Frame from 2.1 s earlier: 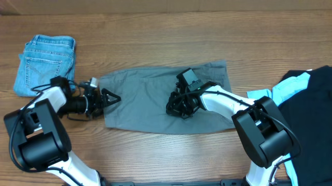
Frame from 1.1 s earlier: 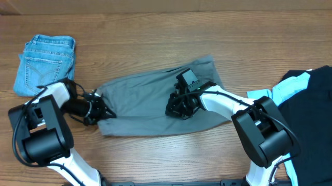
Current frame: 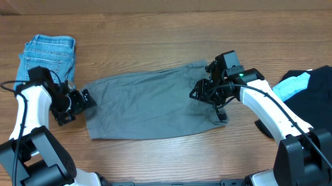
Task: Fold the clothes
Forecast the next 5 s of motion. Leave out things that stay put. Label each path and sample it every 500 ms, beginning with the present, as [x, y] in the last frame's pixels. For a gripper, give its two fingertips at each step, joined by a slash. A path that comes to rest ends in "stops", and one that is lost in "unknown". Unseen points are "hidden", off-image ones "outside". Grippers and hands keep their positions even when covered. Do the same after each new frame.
grey shorts: [156, 104] [156, 104] [161, 105] [154, 109] [149, 112] [149, 113] [153, 115] [160, 119] stops
robot's left gripper: [76, 117]/[96, 104] [86, 112]/[101, 104] [103, 108]/[105, 106] [103, 117]/[103, 117] [83, 89]/[83, 89] [144, 91]/[144, 91] [172, 103]/[173, 103] [173, 106]/[174, 106] [173, 102]/[175, 102] [177, 109]/[194, 110] [161, 84]/[182, 85]
robot's right gripper: [193, 98]/[203, 100] [193, 99]/[204, 101] [193, 99]/[204, 101] [193, 99]/[204, 101] [193, 99]/[204, 102] [201, 104]/[214, 107] [205, 105]/[219, 109] [204, 115]/[205, 116] [192, 120]/[193, 120] [190, 118]/[191, 119] [199, 109]/[205, 113]

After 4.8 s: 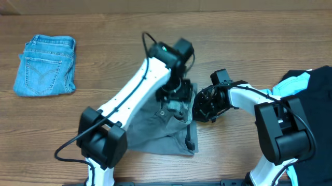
grey shorts: [161, 119] [160, 117] [165, 120] [169, 123] [169, 123] [169, 123] [170, 122] [175, 119] [176, 118] [176, 118] [181, 120]
robot's left gripper: [170, 103]/[188, 103] [145, 76]/[167, 76] [140, 74]/[163, 74] [138, 73]/[162, 74] stops
robot's right gripper: [189, 116]/[193, 120] [190, 107]/[196, 107] [179, 122]/[183, 122] [197, 138]/[200, 138] [188, 117]/[194, 116] [176, 116]/[183, 113] [189, 109]/[190, 109] [201, 99]/[208, 99] [194, 123]/[202, 122] [195, 128]/[205, 127] [202, 137]/[202, 137]

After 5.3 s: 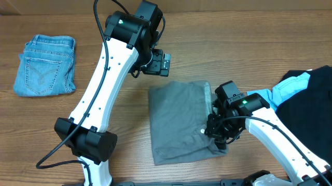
grey shorts: [185, 122] [192, 126] [192, 126] [193, 126] [194, 126] [196, 128] [196, 129] [196, 132] [196, 132] [196, 132] [185, 122]
robot's left gripper: [136, 71]/[164, 73] [140, 68]/[163, 71] [154, 77]/[172, 80] [171, 90]/[174, 91] [172, 95]/[176, 97] [157, 77]/[163, 77] [180, 100]/[186, 103] [160, 91]/[169, 92] [158, 88]/[169, 90] [171, 126]/[177, 129] [150, 93]/[155, 93]
robot's right gripper: [214, 137]/[214, 137] [219, 142]/[220, 142] [221, 135]/[224, 136] [207, 107]/[207, 107] [213, 113]/[213, 113] [215, 130]/[218, 131] [216, 152]/[217, 153] [214, 150]/[217, 152] [215, 101]/[223, 103] [230, 91]/[242, 94] [231, 95]/[242, 98]

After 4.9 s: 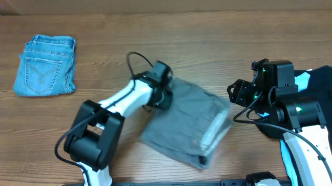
grey shorts: [187, 122] [181, 120] [178, 124] [175, 130] [174, 129] [173, 127] [182, 118] [184, 117] stops
robot's left gripper: [160, 101]/[165, 102] [140, 82]/[149, 81] [164, 129]/[170, 131] [159, 134]/[167, 135] [162, 98]/[177, 101] [160, 98]/[175, 100] [140, 101]/[160, 101] [143, 123]/[163, 117] [151, 126]/[168, 117] [163, 122]/[176, 116] [155, 129]/[169, 121]
robot's right gripper: [231, 92]/[242, 95] [219, 103]/[225, 105] [219, 113]/[222, 114] [227, 115]/[230, 116] [209, 117]/[213, 118] [203, 109]/[208, 112] [214, 86]/[220, 89] [207, 109]/[212, 110] [204, 116]/[209, 117] stops

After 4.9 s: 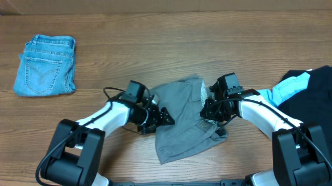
grey shorts: [187, 118] [187, 118] [187, 118] [186, 120] [135, 72] [83, 23] [49, 18] [45, 13] [45, 13] [54, 14] [56, 17]
robot's left gripper: [159, 130]/[173, 123] [154, 123]/[167, 116] [166, 125]/[175, 124] [167, 127]/[167, 127] [145, 66]/[145, 66] [71, 8]/[71, 8] outside outside outside outside outside
robot's right gripper: [204, 116]/[208, 117] [204, 116]/[208, 117] [204, 116]/[208, 117] [206, 123]/[210, 123] [210, 106]/[216, 107] [210, 107]/[216, 108] [212, 112]/[218, 113] [214, 118]/[220, 120] stops

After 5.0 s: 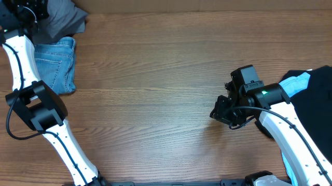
grey shorts: [56, 17] [43, 14] [53, 22] [57, 35] [54, 51] [44, 60] [43, 63] [42, 64] [43, 64] [44, 65] [45, 66]
folded blue jeans: [46, 66] [46, 66] [46, 66] [45, 68] [43, 72] [42, 73] [42, 73] [42, 73] [42, 74] stops
robot's left gripper: outside outside [46, 3]/[47, 3] [47, 38]/[47, 38] [45, 61]/[46, 60] [27, 69]/[27, 69] [24, 89]/[31, 76] outside/[5, 63] [60, 67]/[60, 67] [58, 76]/[59, 76] [51, 76]/[56, 74]

